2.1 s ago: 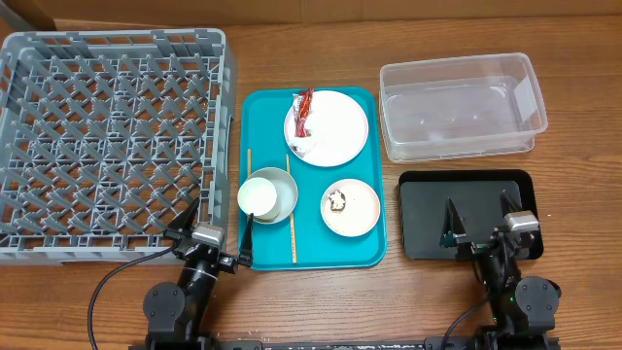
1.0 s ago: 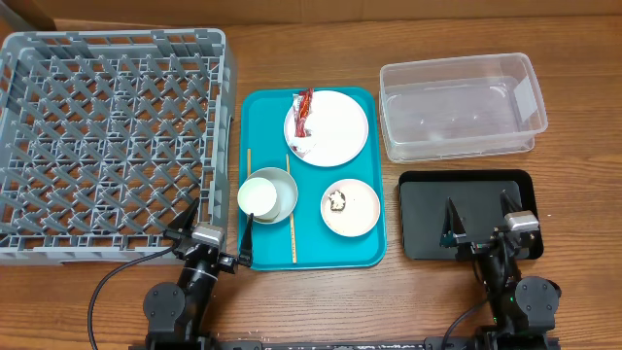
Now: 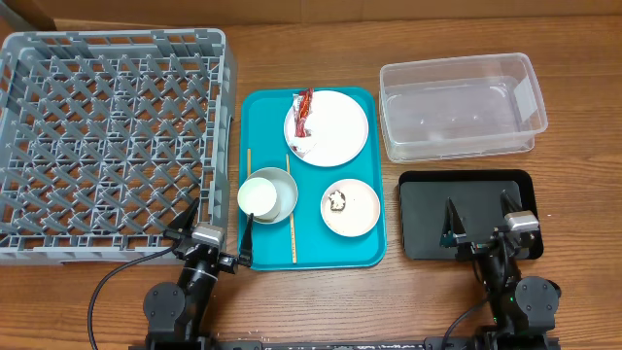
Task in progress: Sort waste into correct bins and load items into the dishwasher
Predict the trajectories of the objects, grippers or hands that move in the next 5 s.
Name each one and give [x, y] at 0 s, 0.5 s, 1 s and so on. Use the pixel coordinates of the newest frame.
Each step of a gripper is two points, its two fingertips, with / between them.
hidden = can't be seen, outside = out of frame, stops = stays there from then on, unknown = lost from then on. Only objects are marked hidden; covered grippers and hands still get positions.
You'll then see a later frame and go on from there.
crumpled white napkin: [305, 139] [305, 139] [305, 139] [305, 139] [305, 139] [306, 138] [307, 137] [307, 135] [308, 133] [334, 115] [410, 91]
robot's left gripper: [200, 200]/[251, 215] [200, 204]/[249, 213] [178, 218]/[230, 216] stops
robot's right gripper: [448, 200]/[500, 193] [449, 200]/[494, 199] [459, 179]/[507, 184] [438, 126]/[487, 129] [339, 109]/[380, 93] [305, 133]/[338, 118] [314, 143]/[325, 138] [307, 140]/[328, 132] [310, 137]/[322, 133] [347, 110]/[347, 110] [416, 96]/[434, 99]

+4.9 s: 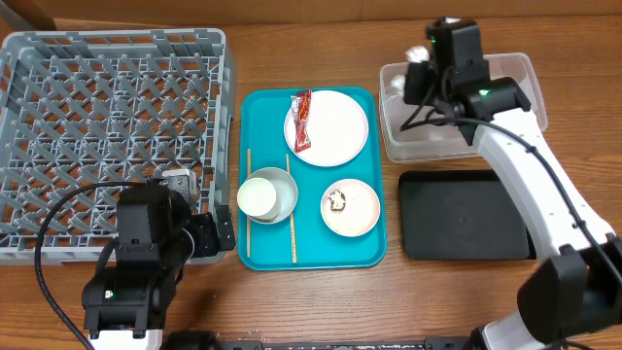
crumpled white napkin: [406, 74] [418, 133] hidden [418, 133] stops
red wrapper: [301, 120] [301, 120] [301, 120] [320, 119] [368, 118] [415, 117] [403, 117] stops
robot's right gripper: [421, 83]/[421, 83] [371, 66]/[401, 68] [288, 127]/[317, 118] [302, 136]/[306, 135] [395, 67]/[395, 67] [432, 101]/[462, 113] [431, 130]/[463, 134] [364, 191]/[396, 180] [318, 227]/[332, 220] [325, 222]/[328, 221] [331, 217]/[332, 217]

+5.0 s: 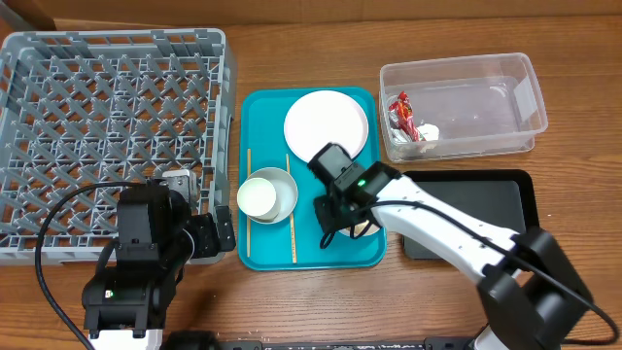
pink bowl: [357, 208] [390, 201] [423, 193] [447, 187] [478, 182] [479, 182] [453, 182] [417, 152] [368, 124] [342, 126] [315, 128]
white rice: [356, 210] [393, 206] [430, 201] [451, 215] [461, 217] [472, 216] stops
robot's right gripper: [331, 217]/[332, 217] [383, 169]/[383, 169] [422, 175]/[422, 175] [452, 171]/[452, 171] [499, 164]/[499, 164] [504, 163]/[504, 164] [453, 169]/[453, 169] [399, 167]/[399, 167] [335, 129]/[335, 129] [309, 152]/[314, 147] [302, 150]/[323, 135]

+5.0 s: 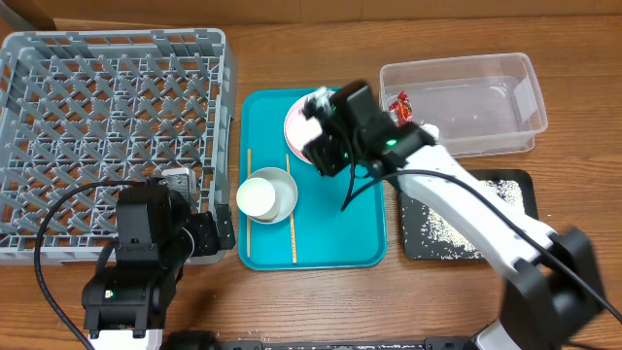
white cup: [259, 197] [257, 197] [263, 201] [298, 166] [328, 120] [320, 130] [310, 138] [304, 141] [296, 144] [201, 168] [114, 192]
robot's left gripper: [178, 216]/[230, 211] [158, 232]/[211, 218] [157, 232]/[209, 218] [163, 221]/[215, 208] [241, 149]/[278, 163] [293, 122]/[314, 160] [300, 124]/[316, 167] [306, 133]/[315, 160] [291, 140]/[306, 157] [181, 181]/[204, 171] [98, 209]/[125, 189]
robot's right gripper: [302, 150]/[323, 135] [269, 187]/[289, 176] [275, 206]/[286, 201] [305, 175]/[305, 175] [351, 126]/[351, 126] [334, 137]/[334, 137] [317, 153]/[317, 153] [315, 155]/[315, 155] [322, 157]/[333, 157] [442, 139]/[465, 145] [470, 139]/[493, 147]

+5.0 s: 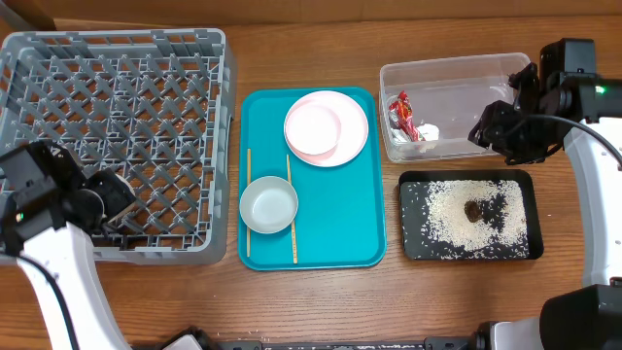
white cup: [114, 192] [124, 185] [131, 195] stops
grey bowl: [268, 204] [268, 204] [268, 204] [268, 204] [271, 198] hidden [161, 85] [157, 95] [138, 109] [134, 119] [129, 129]
robot's left gripper: [98, 209]/[125, 189] [114, 197]/[137, 177] [116, 200]/[152, 167] [242, 161]/[288, 162] [298, 204]/[303, 206] [291, 161]/[291, 161] [188, 88]/[188, 88] [155, 96]/[155, 96] [122, 121]/[127, 107] [102, 115]/[124, 89] [269, 90]/[314, 98]
robot's right gripper: [470, 139]/[493, 147] [468, 143]/[490, 151] [468, 144]/[490, 152] [461, 145]/[496, 159] [461, 145]/[496, 159] [461, 147]/[496, 160] [461, 147]/[496, 160] [461, 147]/[496, 161] [461, 148]/[496, 161] [461, 150]/[497, 164] [468, 152]/[508, 167]

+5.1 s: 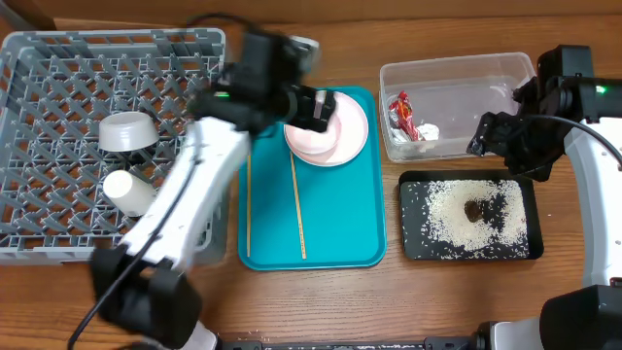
pink bowl: [313, 128] [313, 128] hidden hidden hidden [170, 77] [169, 75] [168, 78] [173, 79] [171, 89] [166, 103]
robot's left gripper: [293, 94]/[338, 107] [326, 139]/[344, 148] [334, 130]/[334, 130] [237, 41]/[237, 41] [184, 60]/[184, 59] [164, 71]/[164, 71] [158, 68]/[158, 68] [159, 69]/[159, 69] [170, 68]/[170, 68] [153, 85]/[153, 82] [112, 89]/[125, 66]

